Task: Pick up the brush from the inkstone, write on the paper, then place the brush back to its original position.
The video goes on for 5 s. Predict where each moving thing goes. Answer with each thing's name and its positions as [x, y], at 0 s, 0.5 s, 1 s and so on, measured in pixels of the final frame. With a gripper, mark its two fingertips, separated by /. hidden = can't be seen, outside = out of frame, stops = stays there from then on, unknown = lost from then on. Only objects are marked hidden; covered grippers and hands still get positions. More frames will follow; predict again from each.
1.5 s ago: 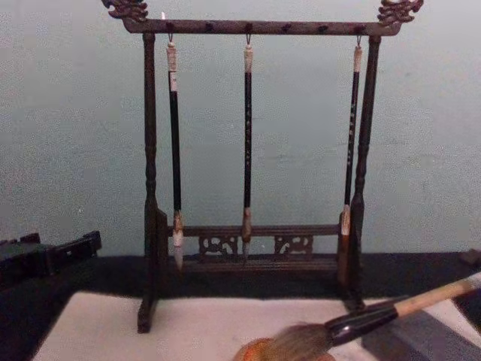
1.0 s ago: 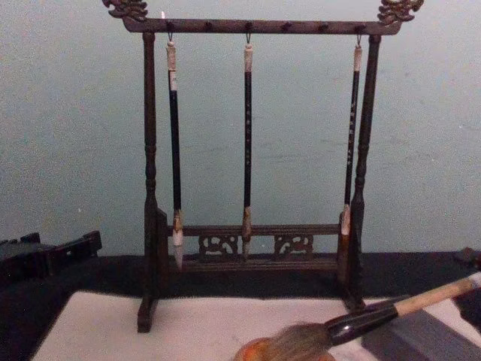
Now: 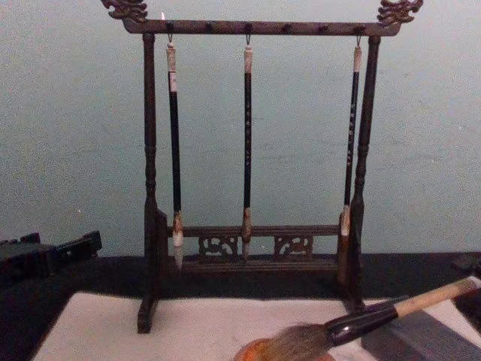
large calligraphy brush with wooden handle: [372, 317] [372, 315] [373, 313] [373, 311] [389, 276] [365, 280] [312, 307] [283, 347] [279, 359] [298, 343] [320, 320]
right gripper: [479, 284]/[455, 264] [476, 281]/[457, 265] [471, 277]/[459, 267] [466, 274]/[461, 269] [479, 247]/[478, 243] [459, 223]/[459, 230] [400, 222]/[403, 233] [348, 250]/[353, 257] [337, 261]/[341, 265] [361, 244]/[364, 247] [392, 220]/[393, 224]

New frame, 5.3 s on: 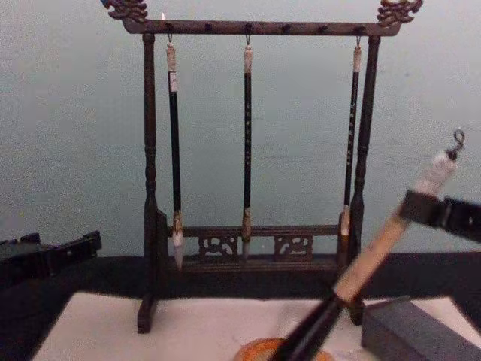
large calligraphy brush with wooden handle: [334, 307] [290, 326] [282, 340] [330, 349] [323, 334] [280, 304] [275, 327] [320, 334] [359, 302] [344, 283] [310, 322]
right gripper: [410, 206]/[410, 210] [362, 225]/[364, 230] [352, 241]/[355, 246] [399, 253]/[399, 256] [398, 236]/[398, 240] [364, 200]/[367, 206] [356, 226]/[359, 232] [403, 238]/[403, 243] [452, 207]/[450, 211] [446, 184]/[444, 190] [402, 224]/[402, 230]

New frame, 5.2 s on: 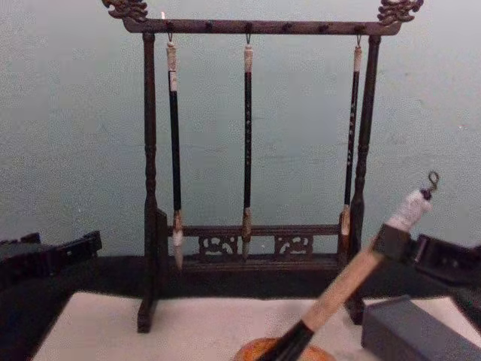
large calligraphy brush with wooden handle: [297, 337] [356, 342] [396, 327] [368, 287] [339, 251] [352, 248] [366, 264] [380, 280] [379, 287] [378, 295] [378, 307]
right gripper: [385, 241]/[386, 246] [444, 252]/[442, 255] [476, 230]/[475, 234] [468, 193]/[467, 199] [443, 163]/[445, 174] [453, 178]/[455, 187] [464, 200]/[464, 209] [474, 223]/[473, 230] [473, 233]/[471, 239] [472, 244]/[469, 248] [471, 259]/[467, 260]

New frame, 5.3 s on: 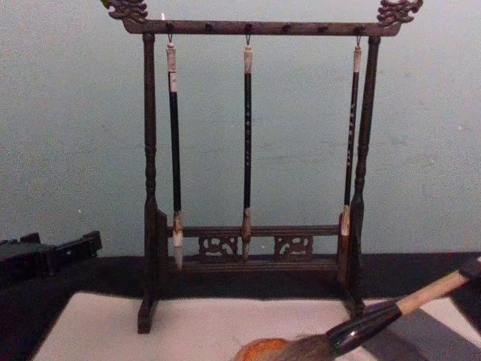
large calligraphy brush with wooden handle: [380, 320] [378, 327] [374, 325] [373, 321] [374, 325] [372, 332] stops
right gripper: [470, 271]/[466, 271] [467, 279]/[464, 277] [465, 280]/[462, 278] [464, 276]/[461, 274] [465, 280]/[461, 278] [462, 290]/[459, 287] [461, 285]/[461, 293] [463, 274]/[464, 310] [473, 275]/[479, 310] outside outside

